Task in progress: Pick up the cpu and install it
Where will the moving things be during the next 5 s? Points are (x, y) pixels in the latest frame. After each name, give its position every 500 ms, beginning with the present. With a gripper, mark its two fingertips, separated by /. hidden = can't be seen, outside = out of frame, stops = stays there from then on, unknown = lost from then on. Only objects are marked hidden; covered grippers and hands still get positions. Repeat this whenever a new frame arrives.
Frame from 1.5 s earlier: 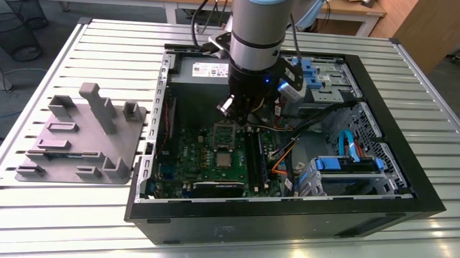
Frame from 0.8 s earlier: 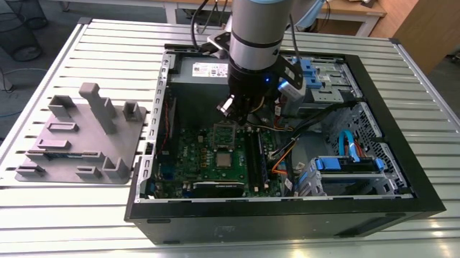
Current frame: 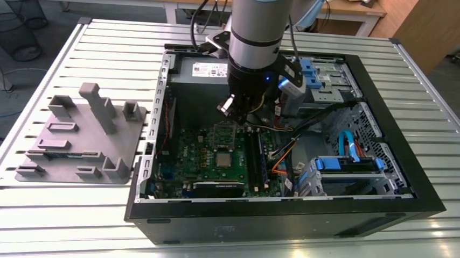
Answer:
gripper: (242, 124)/(242, 125) (242, 124)/(242, 124) (242, 125)/(242, 125) (242, 124)/(242, 124) (242, 124)/(242, 125) (242, 125)/(242, 126) (242, 127)/(241, 127) (241, 129)/(241, 129) (241, 130)/(241, 131) (241, 133)/(241, 133) (241, 135)/(241, 135)

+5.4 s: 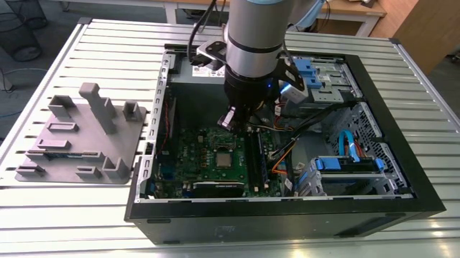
metal CPU socket load plate: (224, 142) (224, 157) stops

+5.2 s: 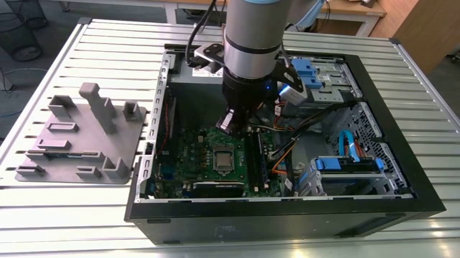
gripper: (240, 140)/(239, 141) (237, 141)/(237, 142) (234, 144)/(234, 144) stops

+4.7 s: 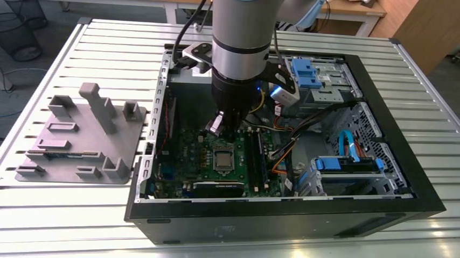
gripper: (232, 143)/(232, 143) (232, 142)/(232, 143) (232, 141)/(232, 141) (232, 141)/(232, 141) (232, 138)/(232, 138) (232, 135)/(232, 135) stops

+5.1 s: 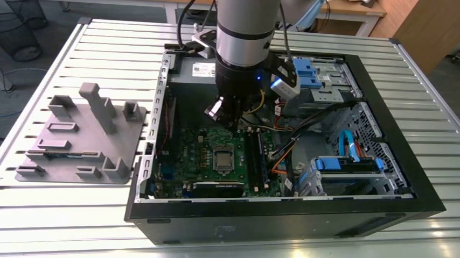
gripper: (234, 132)/(234, 133) (236, 132)/(236, 132) (243, 132)/(243, 132) (248, 132)/(248, 132) (248, 129)/(248, 129) (247, 127)/(247, 127) (247, 127)/(247, 127) (246, 127)/(246, 127) (245, 128)/(245, 128) (244, 129)/(244, 130) (244, 133)/(244, 133)

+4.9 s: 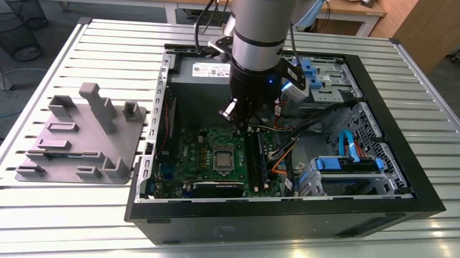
thin metal socket lever: (235, 138) (236, 140) (236, 141) (236, 143) (236, 144) (236, 145) stops
gripper: (244, 132)/(244, 132) (244, 137)/(244, 137) (244, 142)/(244, 142) (243, 143)/(243, 144) (241, 144)/(241, 144) (240, 146)/(240, 146) (240, 148)/(240, 148) (238, 149)/(238, 149) stops

